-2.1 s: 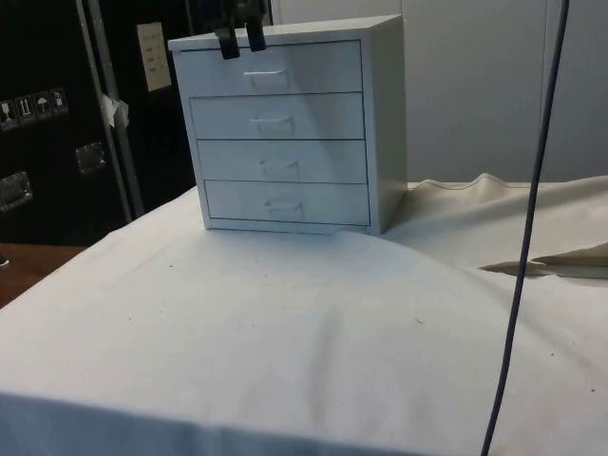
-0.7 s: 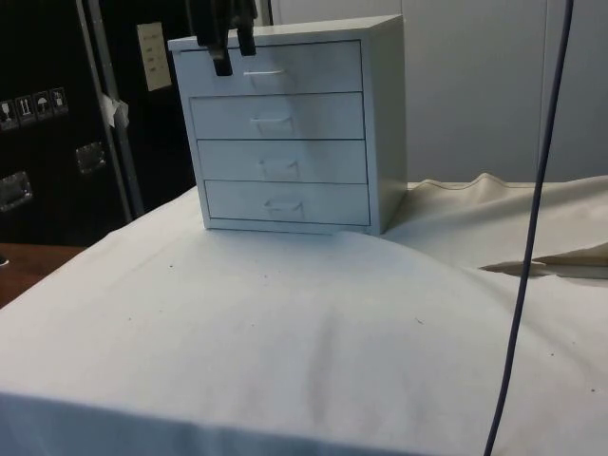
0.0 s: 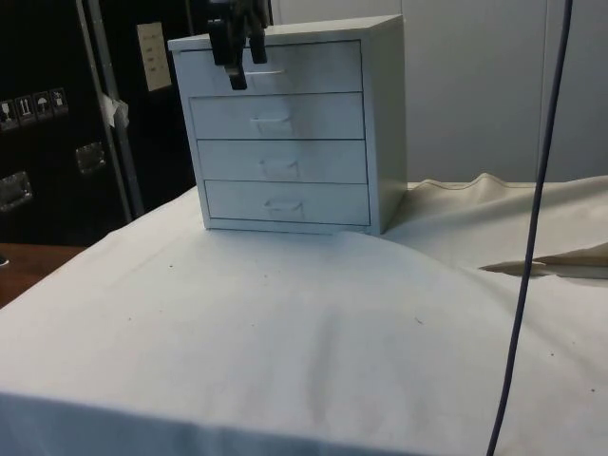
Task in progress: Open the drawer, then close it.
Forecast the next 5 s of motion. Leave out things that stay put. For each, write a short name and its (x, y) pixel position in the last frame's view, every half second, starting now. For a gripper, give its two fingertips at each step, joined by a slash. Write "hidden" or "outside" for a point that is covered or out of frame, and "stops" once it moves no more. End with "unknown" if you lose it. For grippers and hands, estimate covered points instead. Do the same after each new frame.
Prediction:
white metal drawer: (273, 68) (273, 68) (273, 68) (273, 68) (268, 71) (263, 73) (257, 76) (251, 79) (245, 81) stops
black robot gripper: (239, 87)/(260, 62) (246, 89)/(265, 58) (249, 100)/(266, 66) (258, 98)/(265, 82) (252, 95)/(257, 83) (246, 93)/(249, 85) (237, 97)/(240, 90) (226, 104)/(228, 97) (215, 107)/(218, 99) (209, 109)/(212, 101) (210, 108)/(212, 100)

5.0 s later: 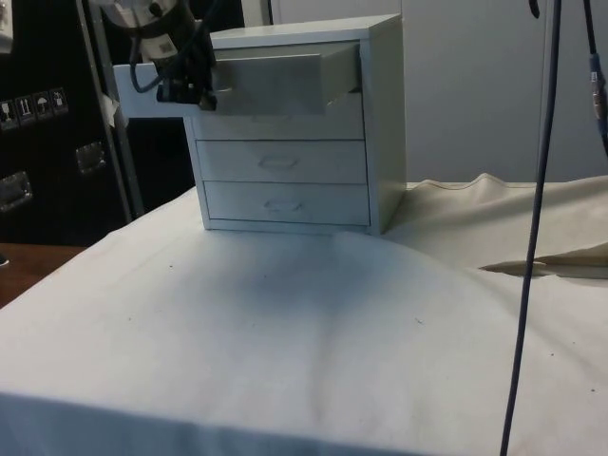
white metal drawer: (241, 82) (248, 100) (252, 104) (252, 104) (252, 104) (252, 104) (252, 104) (252, 100) (252, 94) (254, 87) (255, 79)
black robot gripper: (210, 108)/(212, 100) (202, 121)/(215, 86) (197, 140)/(216, 85) (198, 162)/(216, 109) (201, 170)/(216, 127) (205, 178)/(216, 145) (213, 166)/(218, 151) (217, 149)/(220, 143) (218, 134)/(221, 128) (219, 122)/(222, 116) (223, 107)/(226, 102)

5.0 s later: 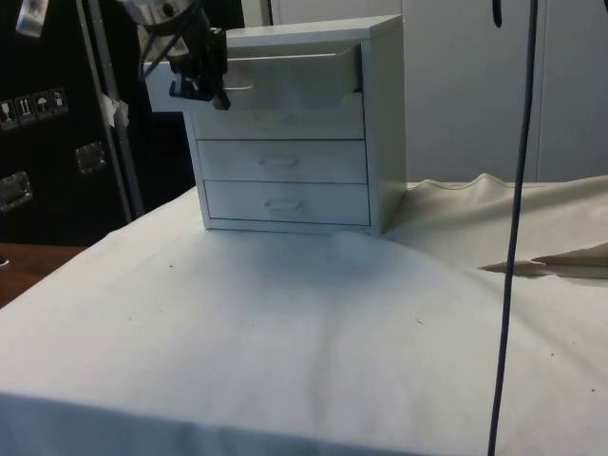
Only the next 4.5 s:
white metal drawer: (255, 79) (258, 74) (260, 74) (262, 73) (264, 73) (269, 70) stops
black robot gripper: (223, 107)/(226, 102) (226, 98)/(229, 92) (230, 98)/(232, 92) (234, 97)/(236, 91) (238, 96)/(240, 91) (247, 94)/(249, 88) (252, 92)/(253, 86) (249, 94)/(251, 88) (243, 105)/(246, 100) (241, 119)/(244, 113)

